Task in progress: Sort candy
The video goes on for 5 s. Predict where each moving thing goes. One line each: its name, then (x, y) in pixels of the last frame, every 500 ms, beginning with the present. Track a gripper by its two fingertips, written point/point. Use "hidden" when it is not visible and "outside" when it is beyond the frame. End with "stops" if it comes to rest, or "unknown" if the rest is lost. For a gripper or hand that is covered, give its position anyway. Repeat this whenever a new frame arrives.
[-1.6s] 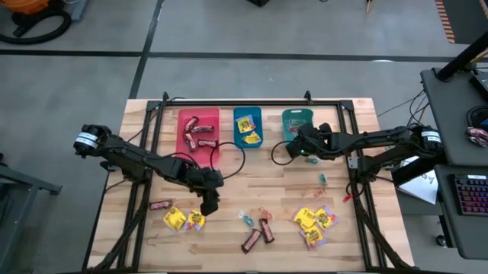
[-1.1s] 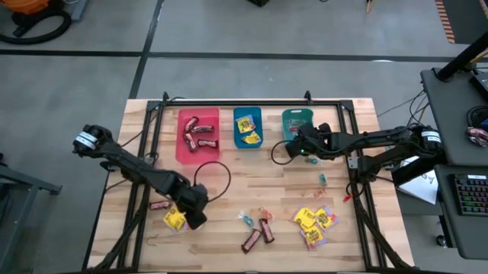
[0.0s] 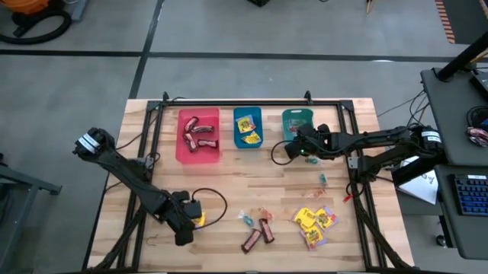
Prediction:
yellow candy packet: (196, 219) (204, 214) (211, 208) (221, 194) (238, 149) (246, 126) (247, 127) (248, 129) (247, 133) stops
robot's left gripper: (192, 218)/(193, 227) (193, 221)/(194, 226) (199, 229)/(199, 229) (218, 199)/(218, 199) (236, 149)/(236, 149) (247, 129)/(247, 129) (247, 130)/(247, 131) (244, 129)/(247, 135) (242, 126)/(247, 134) (242, 120)/(247, 129) (241, 139)/(244, 149)
robot's right gripper: (295, 137)/(301, 134) (295, 138)/(301, 134) (294, 138)/(301, 134) (293, 140)/(299, 136) (292, 137)/(298, 133) (293, 136)/(299, 132) (293, 136)/(299, 132) (292, 137)/(298, 133) (292, 137)/(298, 133) (291, 140)/(296, 136) (288, 162)/(292, 157)

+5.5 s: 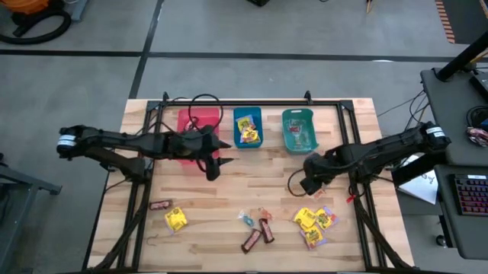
robot's left gripper: (231, 147)/(233, 159) (229, 148)/(232, 159) (229, 148)/(232, 159) (229, 148)/(232, 159) (229, 148)/(232, 159) (229, 150)/(232, 160) (229, 152)/(232, 163) (229, 152)/(231, 163) (229, 153)/(231, 164) (213, 180)/(215, 190) (182, 194)/(186, 203)
robot's right gripper: (312, 186)/(318, 182) (322, 182)/(328, 178) (322, 181)/(324, 180) (319, 181)/(319, 181) (291, 169)/(291, 169) (290, 136)/(290, 136) (302, 120)/(302, 120) (302, 119)/(302, 119) (302, 122)/(302, 117) (301, 121)/(304, 115) (296, 130)/(298, 126)

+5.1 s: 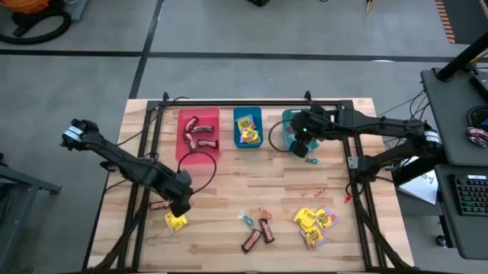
robot's left gripper: (176, 194)/(181, 203) (162, 197)/(166, 208) (162, 199)/(165, 207) (165, 203)/(166, 205) (182, 198)/(182, 199) (198, 161)/(198, 162) (201, 138)/(201, 138) (202, 141)/(202, 141) (204, 139)/(203, 142) (199, 132)/(199, 137) (214, 137)/(214, 141)
robot's right gripper: (295, 133)/(297, 129) (289, 142)/(291, 138) (289, 143)/(290, 139) (289, 143)/(290, 139) (289, 148)/(291, 144) (292, 173)/(292, 168) (297, 190)/(298, 185) (303, 195)/(304, 191) (303, 197)/(305, 193) (305, 201)/(307, 197) (312, 210)/(314, 206)

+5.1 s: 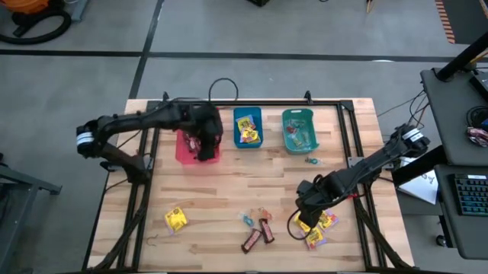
yellow candy packet: (325, 218) (325, 218) (325, 218) (324, 217) (323, 216) (319, 210) (302, 198) (275, 172) (252, 143) (249, 132) (246, 124)
yellow candy packet: (305, 218) (305, 218) (305, 218) (304, 217) (303, 216) (297, 214) (293, 212) stops
robot's left gripper: (216, 142)/(216, 146) (219, 164)/(220, 168) (218, 170)/(219, 174) (219, 169)/(220, 174) (219, 167)/(220, 172) (219, 167)/(220, 172) (219, 167)/(220, 172) (217, 174)/(218, 179) (201, 184)/(203, 188) (196, 190)/(197, 195) (195, 191)/(197, 195)
robot's right gripper: (312, 211)/(315, 207) (315, 218)/(320, 210) (326, 219)/(331, 211) (326, 216)/(330, 211) (328, 213)/(328, 213) (323, 210)/(323, 210) (307, 200)/(307, 200) (274, 166)/(274, 166) (255, 133)/(255, 133) (254, 112)/(254, 112) (252, 113)/(255, 110)

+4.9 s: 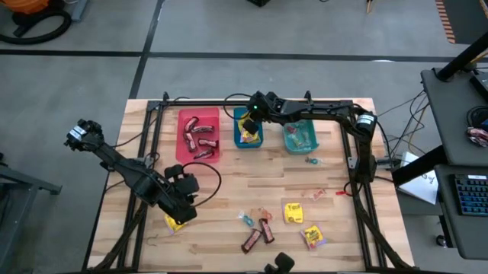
blue wrapped hard candy: (247, 220) (247, 220) (247, 220) (247, 220) (247, 220) (248, 221) (247, 221) (253, 201) (262, 175) (269, 173) (270, 172)
robot's left gripper: (196, 191)/(197, 195) (192, 197)/(194, 202) (196, 202)/(198, 207) (223, 208)/(222, 216) (242, 212)/(239, 220) (246, 214)/(243, 221) (244, 217)/(243, 218) (250, 203)/(250, 203) (256, 171)/(256, 171) (264, 173)/(264, 173) (265, 174)/(265, 174)
robot's right gripper: (253, 112)/(255, 110) (253, 113)/(255, 109) (267, 147)/(268, 143) (290, 185)/(290, 179) (294, 204)/(294, 196) (297, 210)/(297, 202) (293, 206)/(294, 198) (275, 208)/(274, 199) (272, 187)/(272, 179) (271, 181)/(272, 173) (270, 175)/(271, 169)

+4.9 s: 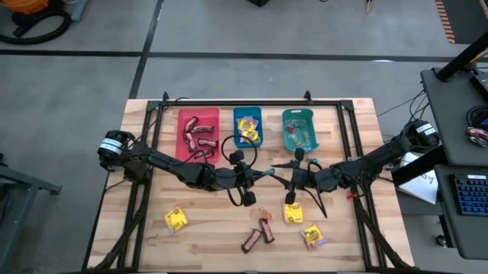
blue wrapped hard candy: (270, 171) (271, 173) (274, 166) (291, 140) hidden hidden hidden hidden hidden hidden (295, 143)
yellow candy packet: (175, 219) (175, 219) (175, 219) (175, 219) (175, 219) (175, 219) (175, 219) hidden hidden (213, 204) (237, 215)
robot's left gripper: (265, 174)/(265, 174) (266, 174)/(266, 174) (263, 171)/(265, 177) (241, 167)/(244, 177) (225, 174)/(229, 183) (213, 188)/(217, 197) (184, 212)/(189, 220) (177, 218)/(182, 226) (181, 220)/(182, 223) (213, 208)/(214, 208) (238, 220)/(238, 220)
robot's right gripper: (270, 174)/(271, 167) (270, 173)/(270, 173) (271, 172)/(271, 172) (292, 133)/(292, 133) (295, 131)/(295, 131) (293, 132)/(297, 130) (293, 132)/(297, 130) (292, 133)/(296, 131) (291, 135)/(295, 132) (285, 147)/(288, 144) (268, 186)/(268, 180)

